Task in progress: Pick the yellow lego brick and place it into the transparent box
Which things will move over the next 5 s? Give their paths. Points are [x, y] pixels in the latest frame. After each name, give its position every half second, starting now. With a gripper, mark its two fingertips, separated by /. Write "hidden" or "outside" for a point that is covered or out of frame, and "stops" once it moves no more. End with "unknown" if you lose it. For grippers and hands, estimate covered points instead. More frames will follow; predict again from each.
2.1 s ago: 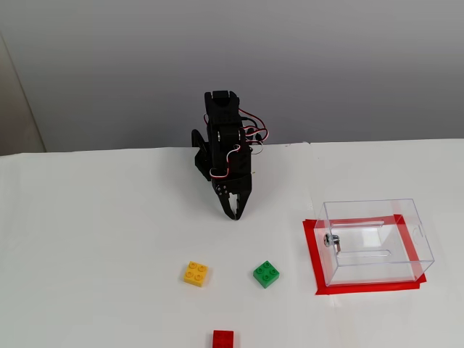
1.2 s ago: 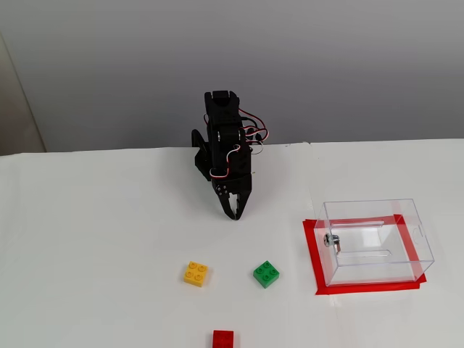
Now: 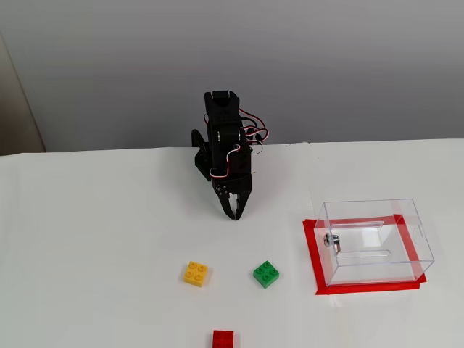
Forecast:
black robot gripper: [234, 219]/[238, 219] [234, 219]/[238, 219] [244, 231]/[249, 231] [248, 232]/[253, 232] [232, 215]/[236, 216] [205, 210]/[212, 213] [177, 220]/[190, 226] [170, 226]/[189, 236] [167, 231]/[193, 245] [164, 235]/[197, 254] [166, 244]/[201, 263]

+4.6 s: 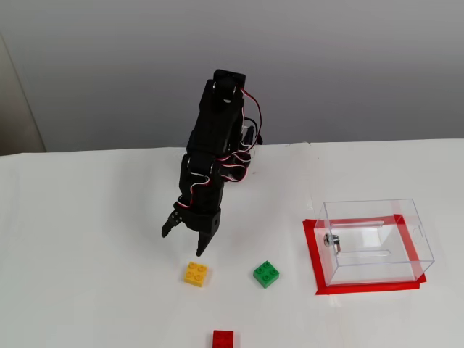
yellow lego brick: [196, 273] [196, 273] [196, 273] [197, 274] [199, 275] [201, 276] [209, 272] [225, 259] [258, 243] [301, 229] [339, 219]
black robot gripper: [163, 236]/[198, 256] [166, 246]/[202, 265] [170, 256]/[206, 273] [175, 263]/[209, 279] [181, 268]/[210, 280] [188, 272]/[211, 281] [197, 270]/[219, 276] [213, 258]/[237, 261] [246, 245]/[270, 242] [289, 234]/[311, 225] [328, 226]/[348, 212]

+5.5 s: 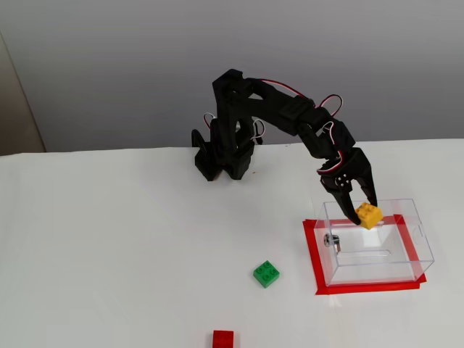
yellow lego brick: [368, 215] [377, 212] [368, 219] [375, 237] [388, 260] stops
black robot gripper: [358, 223]/[376, 207] [368, 221]/[382, 202] [358, 228]/[374, 210] [354, 231]/[372, 212] [353, 231]/[369, 215] [345, 223]/[351, 220] [289, 215]/[294, 215] [258, 211]/[264, 212] [247, 212]/[252, 212] [245, 217]/[250, 218] [244, 217]/[248, 218]

